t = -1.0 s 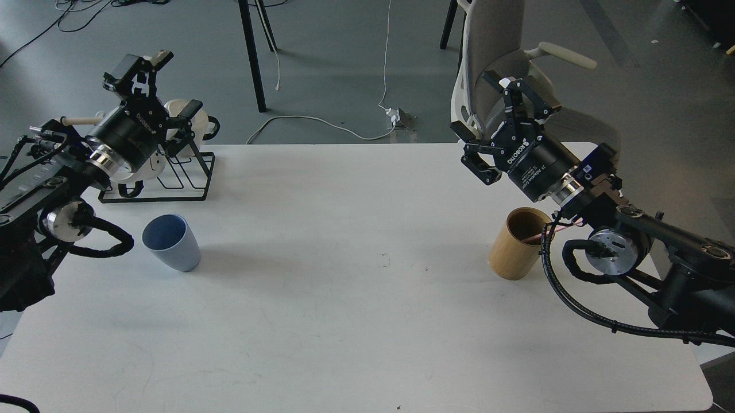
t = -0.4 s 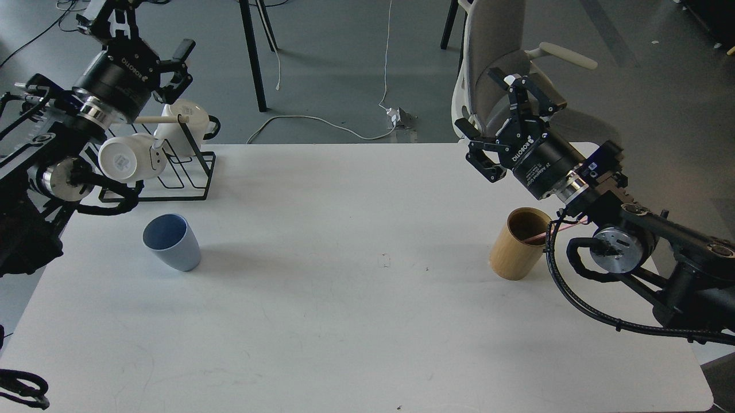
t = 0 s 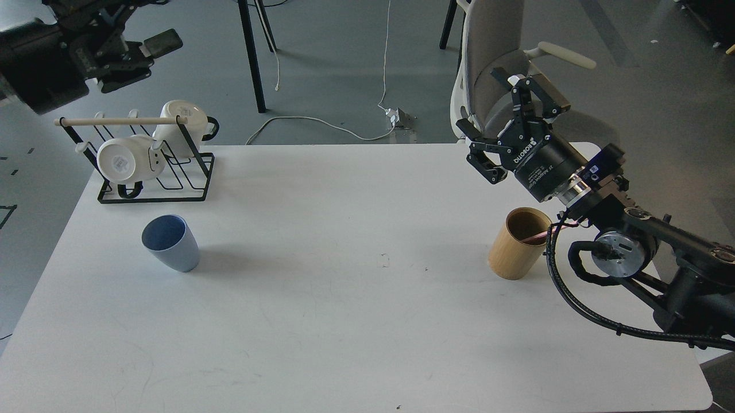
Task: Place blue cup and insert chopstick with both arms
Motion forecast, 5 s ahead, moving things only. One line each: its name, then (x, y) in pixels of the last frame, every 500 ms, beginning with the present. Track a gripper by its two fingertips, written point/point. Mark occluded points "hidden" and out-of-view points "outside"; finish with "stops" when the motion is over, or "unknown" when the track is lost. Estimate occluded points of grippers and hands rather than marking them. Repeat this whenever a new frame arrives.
blue cup: (172, 242) (172, 242) (172, 242) (172, 242) (178, 239) (225, 229) (351, 214) (353, 240) stops
robot's left gripper: (164, 15)/(163, 55) (133, 216)/(92, 205) (149, 223)/(116, 215) (160, 228)/(136, 223) (151, 223)/(151, 223) (201, 194)/(201, 194) (349, 193)/(349, 193) (346, 221)/(346, 221) (352, 227)/(343, 214) (351, 159)/(319, 152) (310, 74)/(302, 109)
robot's right gripper: (494, 73)/(461, 119) (505, 91)/(474, 135) (522, 100)/(491, 144) (525, 104)/(494, 147) (528, 109)/(498, 151) (563, 87)/(528, 129) (716, 28)/(659, 68) (717, 35)/(661, 74) (719, 35)/(663, 74) (666, 28)/(653, 66) (592, 194)/(618, 197)

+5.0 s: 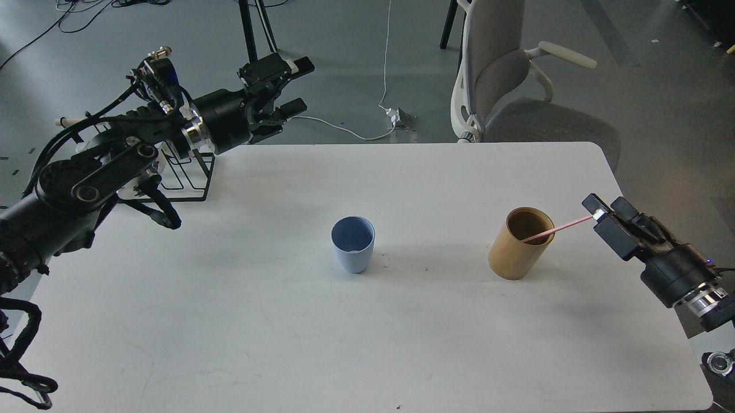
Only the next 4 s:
pink chopstick: (556, 228) (556, 228) (545, 205) (514, 148) (438, 146) (411, 176) (387, 204) (377, 229) (373, 239)
robot's left gripper: (311, 75)/(303, 110) (314, 87)/(306, 121) (312, 92)/(305, 126) (307, 89)/(302, 125) (294, 109)/(290, 144) (292, 109)/(287, 145) (293, 109)/(289, 144) (287, 100)/(285, 138) (202, 55)/(230, 100)
robot's right gripper: (590, 197)/(616, 199) (575, 207)/(585, 209) (579, 197)/(579, 197) (635, 95)/(635, 95) (441, 108)/(441, 108) (401, 143)/(401, 143) (382, 179)/(395, 167) (364, 138)/(392, 124) (500, 51)/(474, 99)

